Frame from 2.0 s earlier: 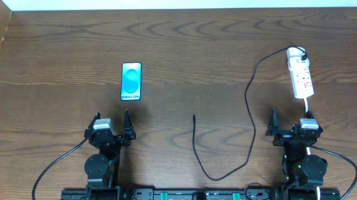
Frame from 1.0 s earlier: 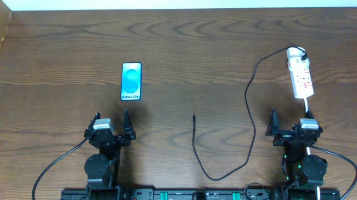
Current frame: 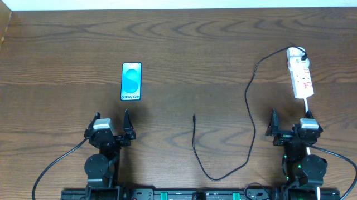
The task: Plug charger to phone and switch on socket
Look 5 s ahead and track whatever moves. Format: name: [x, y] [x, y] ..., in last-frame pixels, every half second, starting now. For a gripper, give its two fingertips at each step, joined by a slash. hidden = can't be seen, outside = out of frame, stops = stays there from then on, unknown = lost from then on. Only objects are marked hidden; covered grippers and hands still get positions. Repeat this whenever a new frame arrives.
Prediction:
left gripper: [98, 112]/[127, 109] [98, 112]/[127, 109] [98, 112]/[127, 109] [98, 112]/[127, 109] [98, 113]/[127, 110] [93, 110]/[124, 106] [86, 98]/[118, 94] [89, 81]/[121, 78] [96, 71]/[126, 69] [101, 74]/[130, 72] [111, 71]/[138, 69]

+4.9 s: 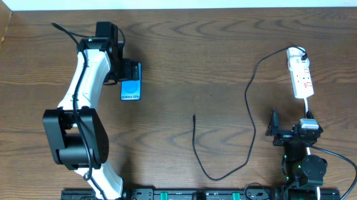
left gripper: [110, 74]/[138, 73] [112, 62]/[139, 60] [115, 70]/[142, 68] [118, 76]/[144, 75] stops

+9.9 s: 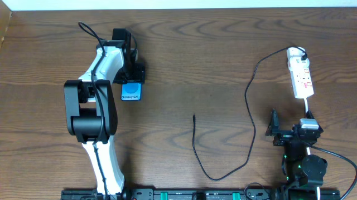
blue-screen smartphone: [131, 82] [131, 82] [128, 72] [148, 74] [167, 69] [174, 65] [176, 62] stops
left gripper: [121, 77]/[142, 77] [121, 77]/[142, 77] [118, 67]/[139, 67] [139, 74]/[157, 65] [163, 77]/[172, 57] [173, 76]/[176, 50] [175, 75]/[176, 48] stops

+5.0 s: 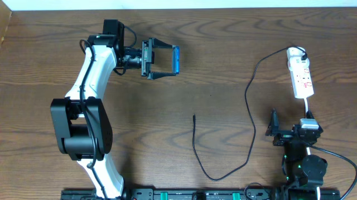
blue-screen smartphone: [176, 60] [175, 61] [166, 67] [151, 74] [141, 75] [137, 75] [137, 75] [137, 75] [137, 75] [137, 75] [140, 75]
left gripper: [176, 74]/[176, 46] [175, 75]/[176, 48] [164, 79]/[167, 54] [145, 84]/[151, 62] [134, 84]/[140, 63] [130, 84]/[137, 63] [130, 84]/[136, 63] [129, 84]/[136, 63] [129, 84]/[136, 63] [130, 84]/[136, 63] [135, 85]/[138, 63]
right gripper: [273, 109]/[308, 110] [273, 109]/[308, 110] [273, 109]/[308, 110] [273, 109]/[308, 110] [273, 109]/[308, 110] [275, 108]/[310, 110] [277, 106]/[313, 109] [277, 100]/[314, 102] [261, 69]/[287, 76] [234, 44]/[243, 61] [218, 48]/[226, 63]

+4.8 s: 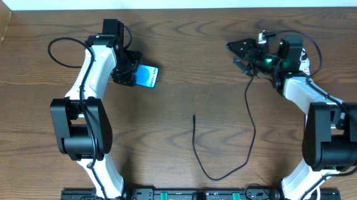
blue-screen smartphone: [138, 75] [144, 75] [151, 74] [162, 74] [172, 74] [179, 76] [182, 78] stops
left gripper: [132, 84]/[136, 63] [139, 85]/[141, 63] [146, 85]/[147, 63] [157, 85]/[158, 63] [167, 84]/[169, 63] [173, 86]/[177, 64] [175, 87]/[180, 66] stops
right gripper: [226, 45]/[234, 61] [204, 54]/[214, 67] [182, 62]/[195, 73] [182, 65]/[193, 74] [182, 69]/[191, 76] [181, 73]/[188, 78] [183, 76]/[188, 79] [182, 78]/[186, 79] stops

